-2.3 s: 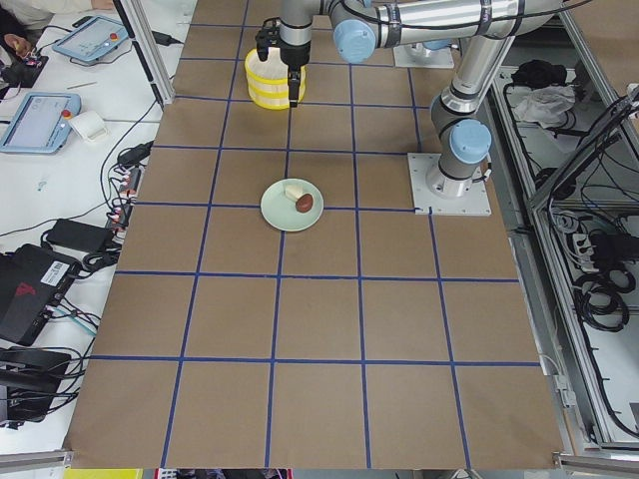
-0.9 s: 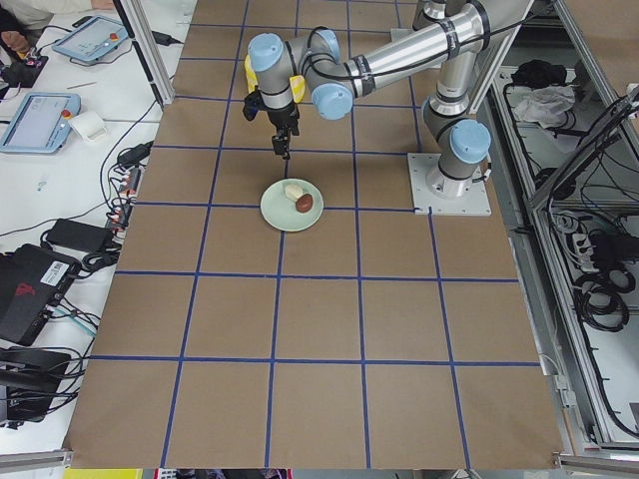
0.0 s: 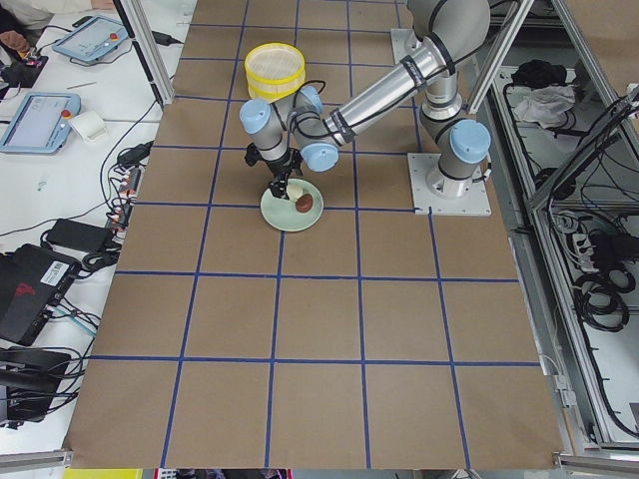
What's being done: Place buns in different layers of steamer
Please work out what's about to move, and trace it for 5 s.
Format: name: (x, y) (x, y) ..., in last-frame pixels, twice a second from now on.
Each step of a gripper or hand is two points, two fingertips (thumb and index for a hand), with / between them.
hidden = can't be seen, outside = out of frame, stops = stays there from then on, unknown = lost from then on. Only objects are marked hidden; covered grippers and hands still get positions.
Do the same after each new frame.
white bun: (294, 192) (294, 192) (294, 192) (293, 192) (293, 193) (293, 194) (286, 188) (279, 175) (274, 155) (271, 131) (271, 113)
yellow steamer top layer: (275, 69) (275, 69) (275, 69) (275, 69) (275, 69) (275, 69) (275, 69) (275, 69) (272, 68) (268, 66) (267, 52)
robot's left gripper: (289, 197)/(300, 176) (285, 203)/(298, 182) (285, 204)/(298, 183) (287, 203)/(299, 183) (288, 203)/(299, 184) (291, 198)/(294, 192) (285, 191)/(286, 188) (278, 176)/(279, 174) (272, 149)/(272, 147) (271, 128)/(272, 127) (273, 115)/(273, 114)
robot's right gripper: outside outside outside outside (282, 12)/outside (277, 38)/(282, 27) (276, 52)/(280, 40) (275, 55)/(279, 44) (276, 54)/(278, 49) (277, 52)/(277, 51) (276, 44)/(277, 42)

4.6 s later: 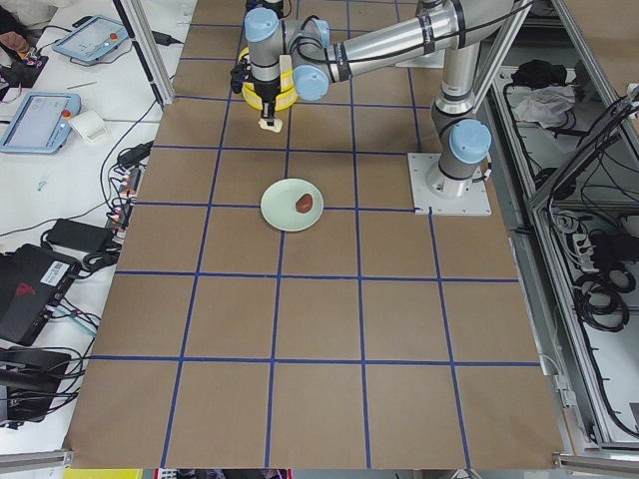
white bun: (271, 125) (271, 108) hidden hidden hidden hidden hidden hidden hidden hidden hidden
yellow steamer top layer: (267, 66) (267, 46) (270, 32) (274, 20) (279, 8) (281, 3) (281, 3) (281, 3) (281, 3) (281, 3) (275, 15)
robot's left gripper: (272, 124)/(272, 123) (273, 111)/(273, 110) (268, 93)/(268, 91) (269, 71)/(269, 69) (273, 71)/(273, 69) (270, 73)/(270, 71) (270, 80)/(270, 63) (270, 81)/(270, 59) (269, 80)/(269, 57) (266, 86)/(266, 64) (264, 119)/(261, 98)
robot's right gripper: (276, 51)/(277, 50) (277, 36)/(277, 35) (281, 4)/(281, 3) outside outside outside outside outside outside outside outside

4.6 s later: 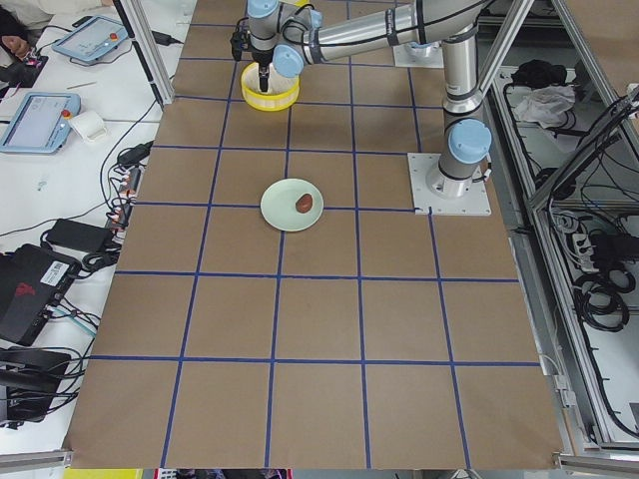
brown bun: (305, 203) (305, 203) (305, 203) (305, 203) (305, 203) (305, 203) (304, 203) (304, 203) (300, 200) (289, 186) (274, 160)
yellow steamer top layer: (281, 3) (273, 19) (265, 36) (264, 52) (267, 66) stops
robot's left gripper: (265, 92)/(265, 71) (264, 131)/(260, 110) (278, 165)/(267, 145) (296, 183)/(278, 170) (309, 194)/(290, 184) (315, 200)/(297, 191) (316, 202)/(299, 194) (311, 202)/(300, 197) (306, 200)/(303, 199) (295, 193)/(293, 192) (274, 162)/(272, 160)
robot's right gripper: outside outside (276, 21)/(277, 20) (278, 47)/(279, 46) stops

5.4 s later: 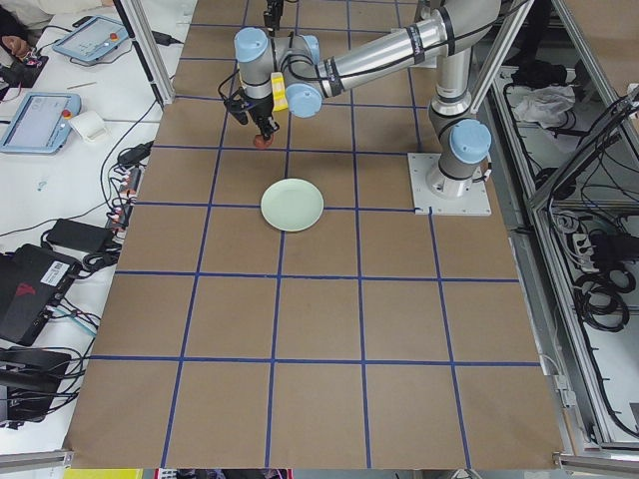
brown bun: (263, 140) (263, 105) (263, 71) (268, 62) (274, 66) (279, 69) (277, 67) stops
human hand (seated operator) on the left: (26, 50)/(22, 56) (26, 50)/(22, 56) (26, 50)/(22, 56) (27, 49)/(22, 55) (28, 47)/(23, 53) (29, 46)/(23, 52) (29, 45)/(22, 50) (29, 43)/(21, 49) (28, 41)/(20, 46) (27, 38)/(18, 42) (24, 37)/(14, 42)
robot's left gripper: (268, 141)/(266, 140) (263, 108)/(262, 107) (263, 73)/(262, 71) (272, 53)/(272, 51) (275, 56)/(274, 54) (278, 64)/(273, 51) (279, 63)/(272, 41) (279, 67)/(274, 46) (275, 81)/(273, 59) (282, 99)/(277, 77) (295, 106)/(290, 86)
robot's right gripper: (274, 40)/(279, 34) (281, 15)/(284, 9) outside outside outside outside outside outside outside stops

